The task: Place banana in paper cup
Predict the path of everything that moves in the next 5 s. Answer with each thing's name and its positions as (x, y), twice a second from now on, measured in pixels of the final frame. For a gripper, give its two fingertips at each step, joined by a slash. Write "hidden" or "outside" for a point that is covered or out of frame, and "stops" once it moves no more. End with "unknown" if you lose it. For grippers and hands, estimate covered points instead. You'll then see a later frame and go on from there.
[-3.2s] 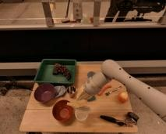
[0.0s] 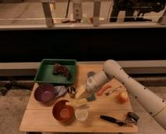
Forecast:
pale yellow banana: (77, 103) (77, 103) (77, 104) (78, 106) (80, 107) (83, 110) (83, 110) (83, 111) (84, 111) (87, 113) (87, 112)
robot's right gripper: (79, 98)/(78, 98) (78, 98)/(78, 97) (79, 98)/(78, 98) (81, 99)/(80, 99) (82, 101)/(81, 101) (86, 104)/(85, 104) (86, 105)/(85, 105) (89, 106)/(82, 103) (93, 106)/(77, 100) (92, 105)/(77, 99) (90, 104)/(74, 97)

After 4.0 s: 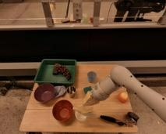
pale yellow banana: (84, 111) (87, 113) stops
robot's right gripper: (93, 106)/(77, 100) (92, 105)/(77, 99) (90, 104)/(74, 97) (88, 102)/(72, 97) stops

